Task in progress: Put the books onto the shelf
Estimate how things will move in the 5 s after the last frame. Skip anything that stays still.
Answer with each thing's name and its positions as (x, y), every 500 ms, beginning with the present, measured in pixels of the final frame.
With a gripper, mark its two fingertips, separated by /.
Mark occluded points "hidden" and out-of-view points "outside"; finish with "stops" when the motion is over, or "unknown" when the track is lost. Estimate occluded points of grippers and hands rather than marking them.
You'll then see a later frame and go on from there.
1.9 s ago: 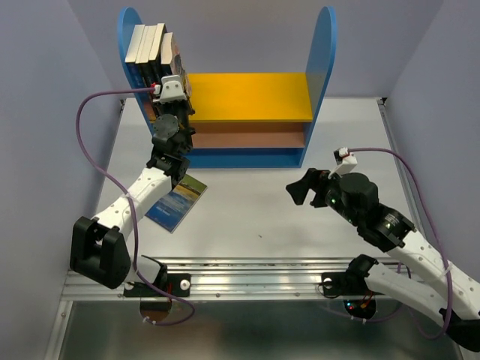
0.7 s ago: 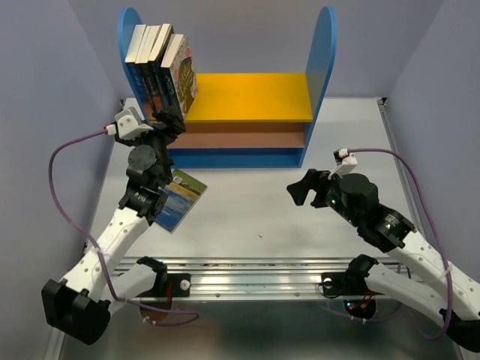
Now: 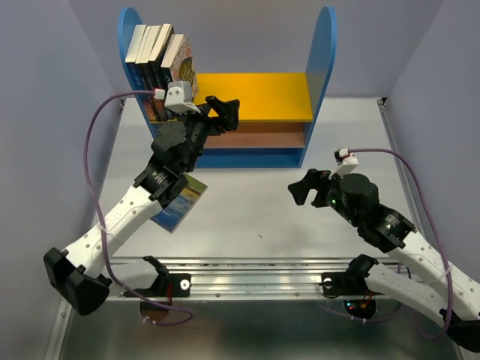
blue Animal Farm book: (173, 200) (173, 200) (173, 200) (173, 200) (173, 200) (173, 200) (173, 200) (173, 200) (173, 200) (201, 205) (246, 215)
robot's left gripper: (209, 103)/(235, 100) (206, 89)/(234, 81) (187, 84)/(213, 75) (193, 82)/(220, 74) (194, 69)/(222, 64) (196, 92)/(225, 94) (190, 194)/(211, 187) (162, 206)/(181, 190) (140, 198)/(156, 180) (172, 194)/(190, 182) (226, 209)/(247, 207)
robot's right gripper: (290, 185)/(313, 183) (290, 184)/(314, 183) (294, 186)/(318, 185) (294, 186)/(318, 186) (293, 186)/(318, 185) (286, 193)/(309, 187) (262, 207)/(280, 197) (239, 216)/(258, 206) (228, 221)/(247, 211) (229, 212)/(249, 203) (241, 209)/(263, 200)

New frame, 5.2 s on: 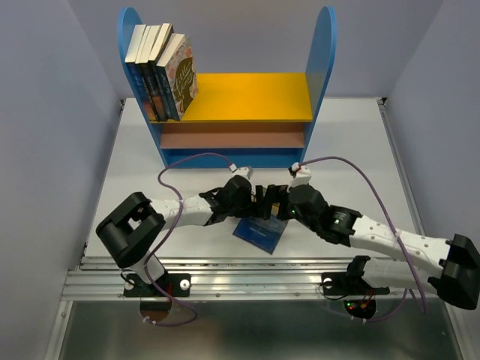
blue Animal Farm book: (266, 220) (272, 222) (278, 223) (279, 220) (276, 217) (276, 214) (278, 204) (280, 171) (275, 160) (260, 190) (250, 195)
robot's left gripper: (244, 211)/(265, 212) (252, 216)/(263, 215) (258, 219)/(266, 218) (257, 216)/(266, 215) (256, 214)/(264, 214) (257, 215)/(265, 214) (255, 216)/(276, 215) (234, 191)/(252, 186) (229, 209)/(239, 196) (236, 207)/(236, 186) (235, 197)/(233, 174)
robot's right gripper: (258, 203)/(281, 201) (280, 215)/(301, 223) (280, 221)/(299, 230) (286, 222)/(296, 226) (291, 222)/(293, 223) (275, 209)/(285, 213) (285, 212)/(286, 212) (289, 176)/(290, 175) (287, 163)/(288, 162) (279, 189)/(280, 187) (266, 196)/(266, 194)

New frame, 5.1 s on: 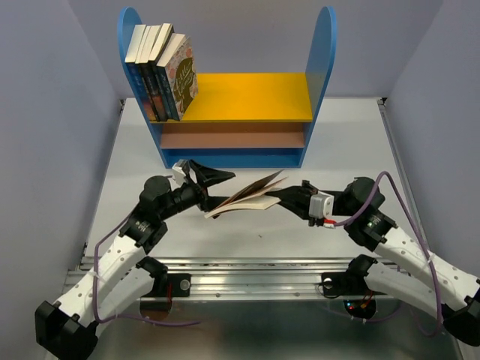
blue Animal Farm book: (247, 196) (247, 193) (240, 197) (232, 175) (224, 146) (205, 105) (204, 128) (218, 159) (227, 180) (233, 186) (232, 180)
robot's left gripper: (236, 198)/(234, 175) (235, 203)/(235, 179) (237, 195)/(237, 181) (238, 183)/(238, 182) (222, 122)/(223, 122) (180, 81)/(182, 82) (191, 111)/(193, 113) (206, 141)/(207, 143) (213, 157)/(214, 162) (213, 175)/(221, 193) (219, 185)/(220, 187)
robot's right gripper: (265, 195)/(265, 193) (266, 189)/(266, 187) (252, 195)/(252, 194) (259, 211)/(265, 176) (282, 192)/(305, 176) (286, 189)/(310, 175) (255, 173)/(272, 151) (239, 187)/(241, 154) (240, 174)/(239, 172) (244, 184)/(244, 182) (241, 186)/(243, 158)

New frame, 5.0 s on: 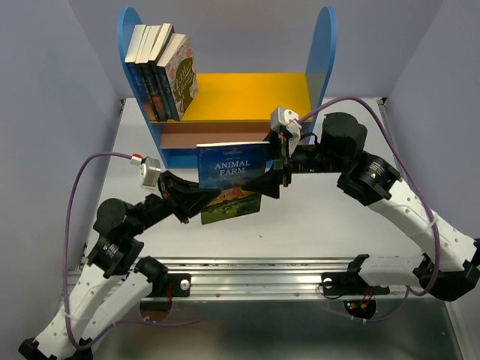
blue Animal Farm book: (232, 181) (208, 110) (206, 80) (191, 76) (183, 74) (182, 75) (192, 77) (183, 73) (181, 71) (186, 70) (185, 72)
robot's left gripper: (219, 185)/(220, 187) (202, 123)/(204, 124) (202, 99)/(205, 99) (192, 94)/(194, 94) (180, 90)/(182, 90) (177, 90)/(183, 88) (175, 97)/(193, 93) (176, 93)/(176, 93) (175, 92)/(178, 91) (176, 101)/(187, 96) (177, 102)/(180, 100)
robot's right gripper: (241, 186)/(243, 158) (285, 133)/(315, 125) (288, 136)/(319, 129) (286, 138)/(318, 130) (287, 139)/(319, 131) (282, 140)/(313, 131) (281, 142)/(312, 132) (281, 145)/(311, 134) (277, 147)/(306, 135) (276, 147)/(305, 135) (269, 150)/(297, 138)

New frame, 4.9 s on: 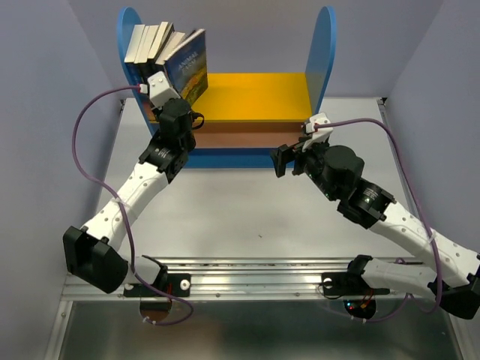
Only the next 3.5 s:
robot's left gripper: (176, 102)/(180, 100) (176, 103)/(179, 100) (168, 110)/(177, 103) (163, 114)/(178, 103) (157, 112)/(175, 99) (154, 111)/(175, 97) (148, 99)/(170, 82) (134, 89)/(159, 68)
robot's right gripper: (271, 150)/(299, 137) (262, 150)/(289, 137) (253, 158)/(279, 143) (253, 159)/(278, 144) (252, 160)/(277, 144) (251, 161)/(275, 146) (234, 149)/(258, 134) (239, 156)/(263, 141)

